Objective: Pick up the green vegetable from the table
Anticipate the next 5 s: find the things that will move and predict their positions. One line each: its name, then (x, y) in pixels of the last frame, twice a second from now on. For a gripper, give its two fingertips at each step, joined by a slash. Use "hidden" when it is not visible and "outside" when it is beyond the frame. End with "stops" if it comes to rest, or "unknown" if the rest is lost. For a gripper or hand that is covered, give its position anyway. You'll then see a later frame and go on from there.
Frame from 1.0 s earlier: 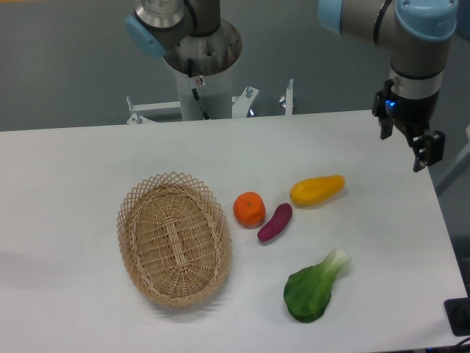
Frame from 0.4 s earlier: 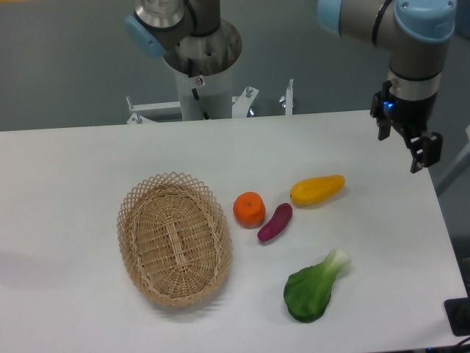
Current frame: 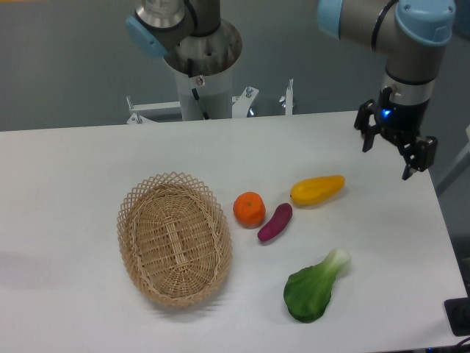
green bok choy: (313, 288) (313, 288) (313, 288) (313, 288) (313, 288) (313, 288) (319, 272) (327, 254) (341, 217) (350, 193) (350, 193)
gripper: (406, 175)/(370, 149) (387, 204)/(344, 187) (369, 253)/(331, 232) (359, 268)/(326, 243) (349, 269)/(318, 244) (343, 271)/(323, 253) (346, 268)/(336, 259) (350, 241)/(339, 232) (371, 194)/(359, 185) (381, 174)/(369, 164) (381, 174)/(369, 164)

